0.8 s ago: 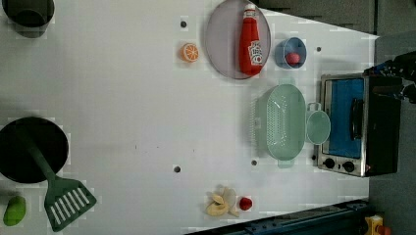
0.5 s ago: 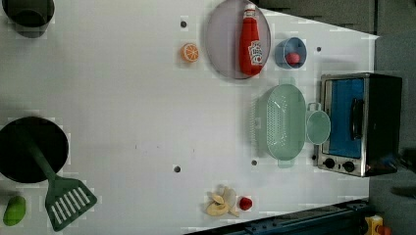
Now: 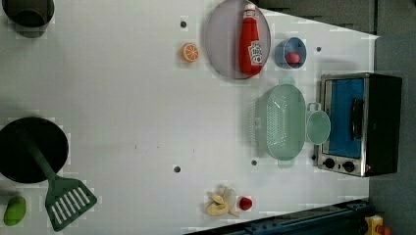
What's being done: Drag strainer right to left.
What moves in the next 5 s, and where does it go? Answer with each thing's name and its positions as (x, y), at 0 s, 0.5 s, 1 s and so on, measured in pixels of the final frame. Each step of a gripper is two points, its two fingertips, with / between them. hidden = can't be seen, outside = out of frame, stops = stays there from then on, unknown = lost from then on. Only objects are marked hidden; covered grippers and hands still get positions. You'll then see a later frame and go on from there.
green oval strainer: (281, 123) (281, 123) (281, 123) (281, 123) (278, 122) (263, 124) (243, 128) (225, 126) (206, 127) (190, 128) (172, 128)
black robot gripper: outside (308, 121)/(321, 151) (271, 119)/(278, 145) (268, 119)/(271, 142) (263, 118)/(264, 140) (248, 118)/(249, 140) (226, 120)/(227, 143) (206, 118)/(208, 141) (186, 117)/(187, 142) (168, 118)/(170, 143) (150, 119)/(152, 144)

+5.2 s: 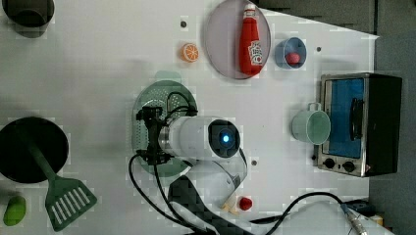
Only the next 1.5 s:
black robot gripper: (142, 120)/(144, 146) (157, 118)/(164, 148) (241, 100)/(248, 136) (339, 79)/(345, 121)

